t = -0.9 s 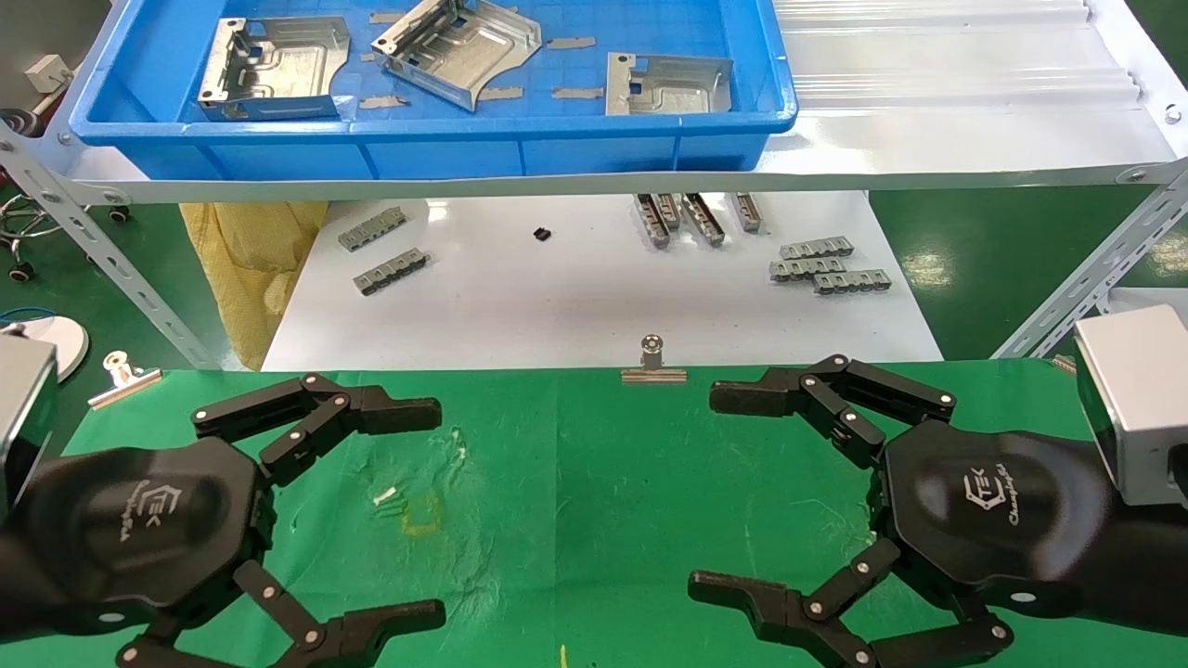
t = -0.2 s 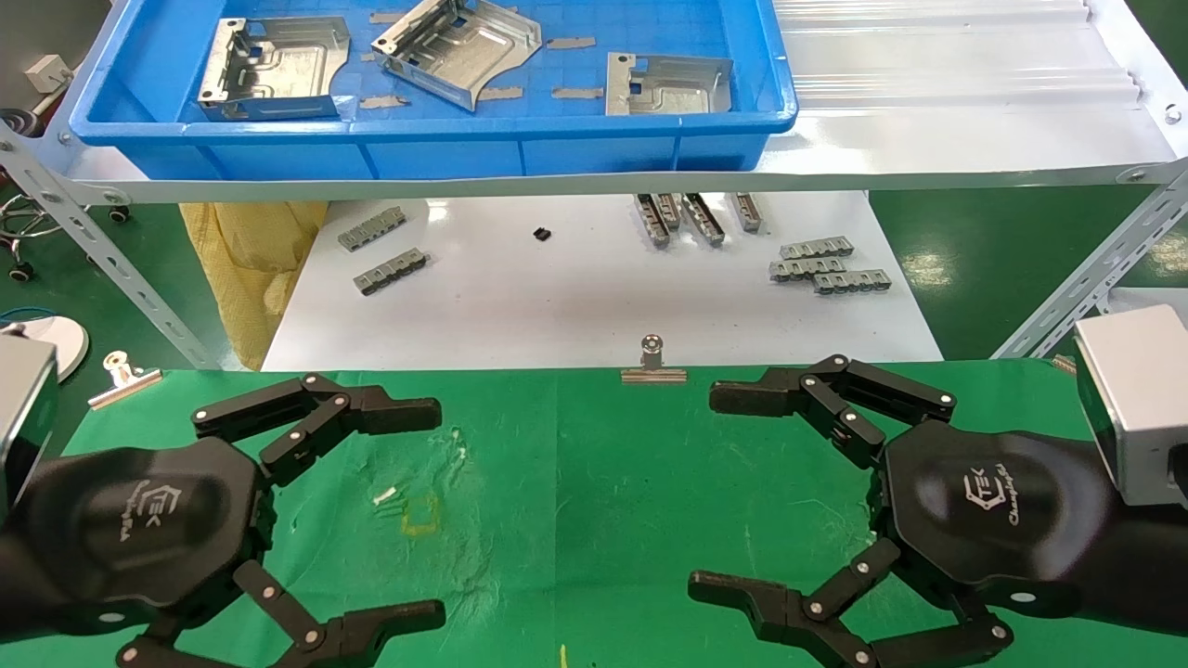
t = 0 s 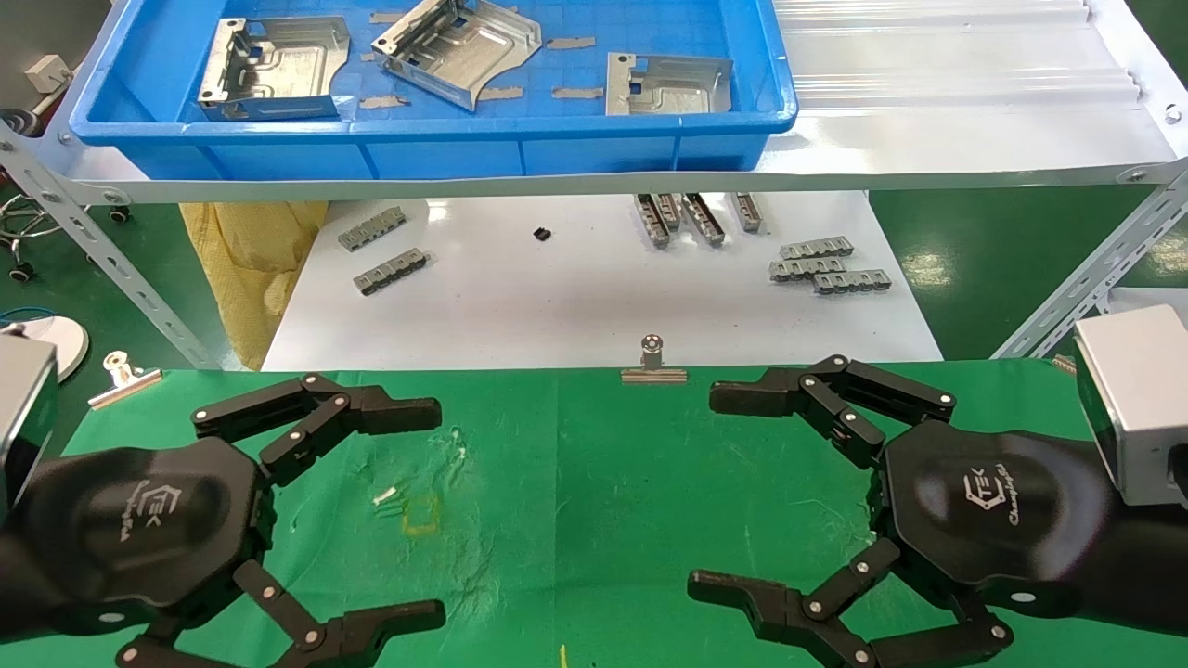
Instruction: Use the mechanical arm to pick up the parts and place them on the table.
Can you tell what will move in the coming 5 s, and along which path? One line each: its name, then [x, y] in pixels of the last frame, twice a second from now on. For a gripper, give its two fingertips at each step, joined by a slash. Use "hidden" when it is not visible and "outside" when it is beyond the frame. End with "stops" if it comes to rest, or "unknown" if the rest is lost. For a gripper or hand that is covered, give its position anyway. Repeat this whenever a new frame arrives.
stamped metal bracket: [458, 48] [458, 48] [458, 48] [460, 48] [459, 48] [458, 48] [458, 48] [458, 48] [480, 35] [525, 53] [475, 256]
robot's left gripper: [437, 593]/[435, 430] [437, 593]/[435, 430] [437, 593]/[435, 430] [468, 391]/[443, 265] [500, 38]/outside [477, 48]/[415, 1] [459, 46]/[407, 9] [445, 34]/[418, 16] outside [527, 19]/[521, 5] [495, 276]/[494, 261]
robot's right gripper: [762, 560]/[764, 415] [751, 544]/[755, 424] [737, 512]/[740, 446] [732, 486]/[733, 468] [732, 480]/[732, 473] [732, 481]/[732, 472] [733, 494]/[735, 461] [742, 527]/[746, 434] [758, 554]/[760, 418] stops

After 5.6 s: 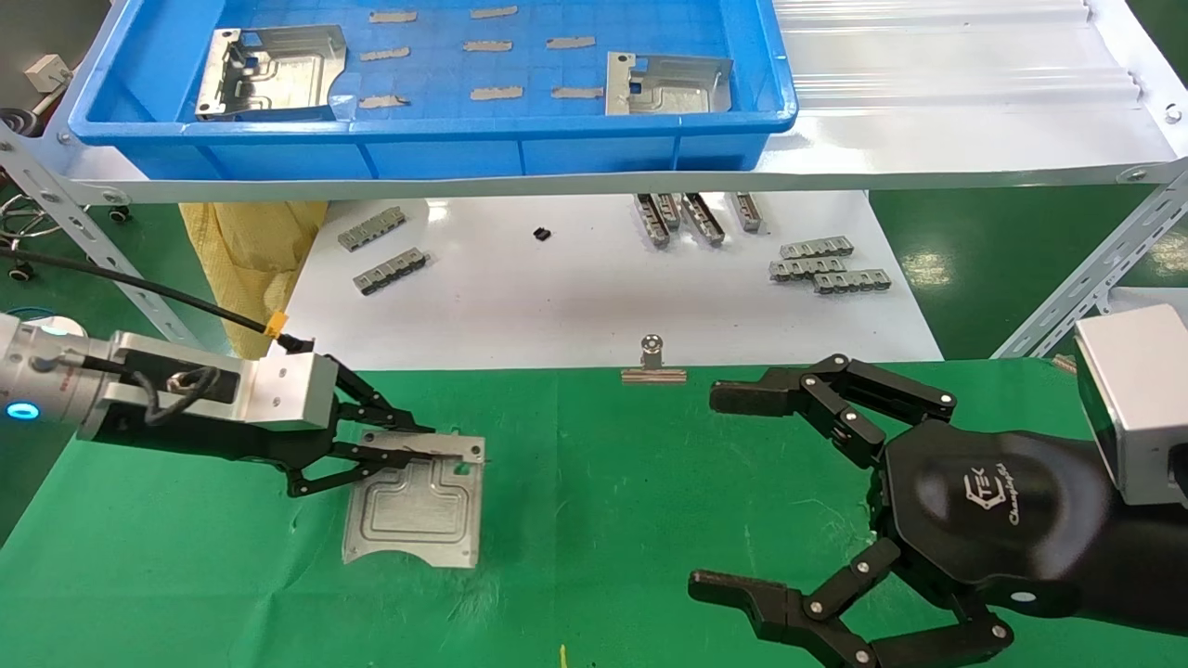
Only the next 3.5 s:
robot's left gripper: [432, 442]/[434, 429] [434, 453]/[435, 437] [444, 449]/[440, 409] [444, 457]/[435, 388] [453, 451]/[437, 367] [453, 452]/[435, 358] [446, 488]/[432, 372] [437, 590]/[435, 428]

